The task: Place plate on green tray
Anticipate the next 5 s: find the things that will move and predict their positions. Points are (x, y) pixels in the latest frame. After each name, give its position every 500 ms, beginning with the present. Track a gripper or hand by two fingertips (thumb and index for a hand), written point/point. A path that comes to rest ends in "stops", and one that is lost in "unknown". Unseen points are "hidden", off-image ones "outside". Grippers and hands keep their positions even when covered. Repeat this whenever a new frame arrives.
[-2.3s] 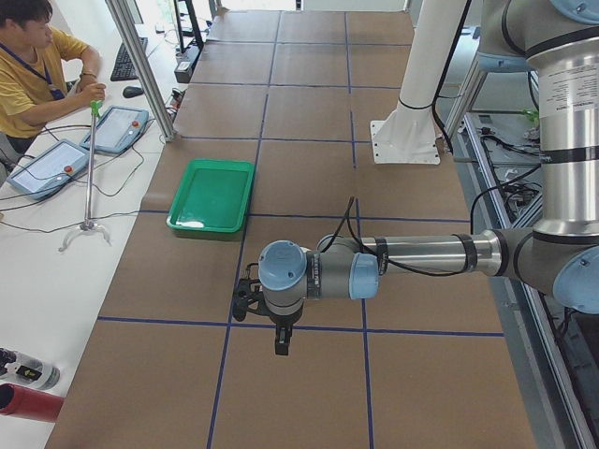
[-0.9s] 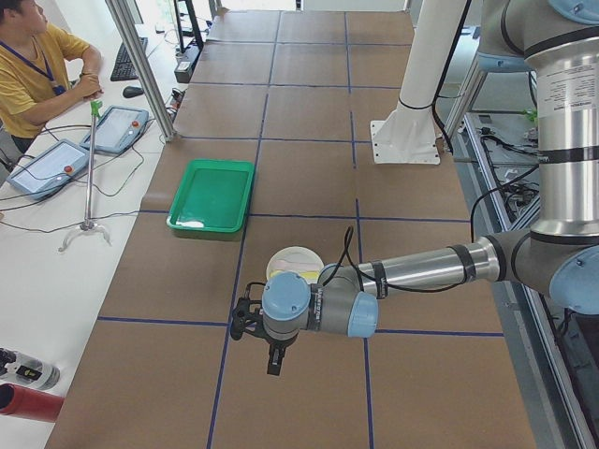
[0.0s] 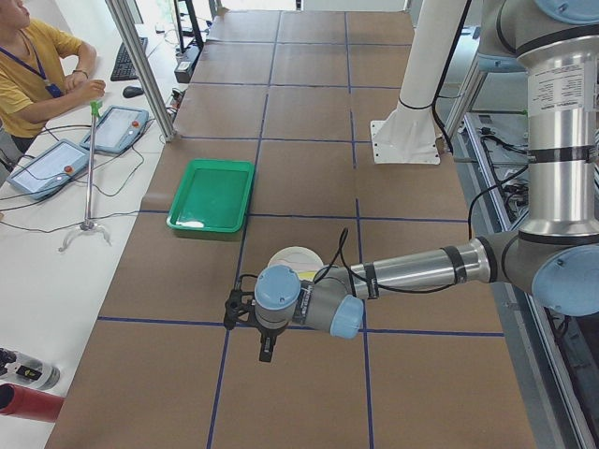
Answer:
white plate with yellow utensil: (295, 273) (295, 273) (295, 273) (296, 271) (297, 269) (298, 267) (299, 265) (299, 263) (281, 252) (249, 233) (225, 211)
black robot gripper: (265, 361)/(267, 353) (273, 332)/(274, 324) (278, 310)/(280, 302) (278, 307)/(280, 300) (279, 303)/(280, 298) (280, 301)/(281, 296) (283, 299)/(284, 294) (285, 298)/(286, 293) (267, 288)/(268, 282) (233, 267)/(234, 262) (207, 243)/(209, 238)
human hand on the right: (66, 86)/(69, 93) (60, 92)/(64, 100) (56, 95)/(61, 106) stops

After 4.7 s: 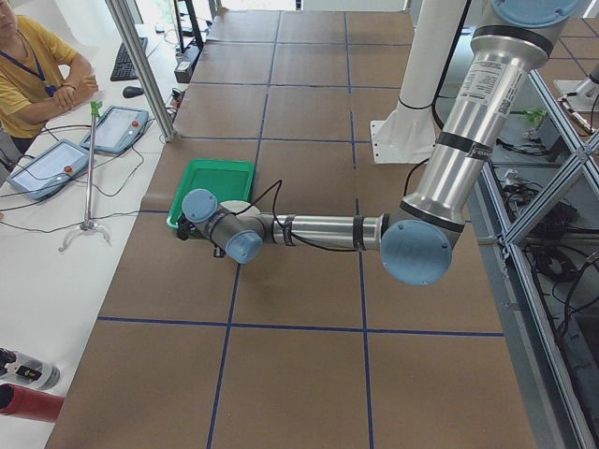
white plate with yellow utensil: (235, 224) (217, 202) (215, 197) stops
black robot gripper: (218, 256)/(220, 252) (199, 233)/(201, 228) (198, 225)/(200, 221) (200, 221)/(201, 216) (200, 218)/(202, 214) (201, 220)/(203, 214) (203, 223)/(205, 217) (232, 249)/(234, 243) (273, 284)/(275, 278) (291, 315)/(293, 308) (309, 346)/(311, 338)

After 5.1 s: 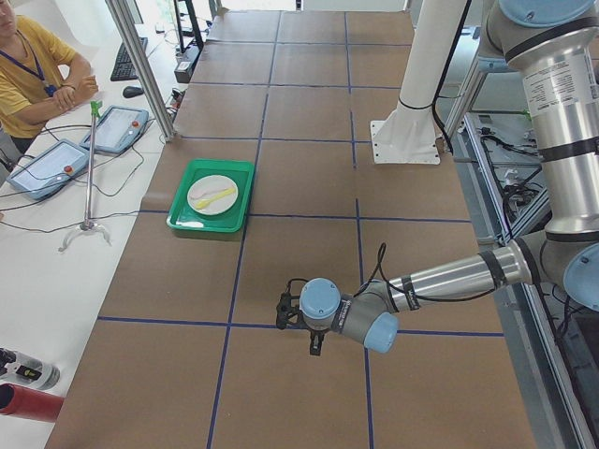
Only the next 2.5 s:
black robot gripper: (314, 355)/(316, 346) (299, 349)/(301, 341) (284, 344)/(286, 335) (271, 340)/(272, 330) stops
human hand on the left: (91, 77)/(97, 83) (91, 77)/(97, 83) (91, 77)/(97, 83) (90, 78)/(97, 84) (82, 85)/(91, 89) (76, 91)/(87, 93)
human hand on the right: (55, 95)/(61, 105) (55, 95)/(61, 105) (55, 95)/(61, 105) (54, 95)/(60, 104) (48, 93)/(52, 103) (43, 92)/(46, 101)

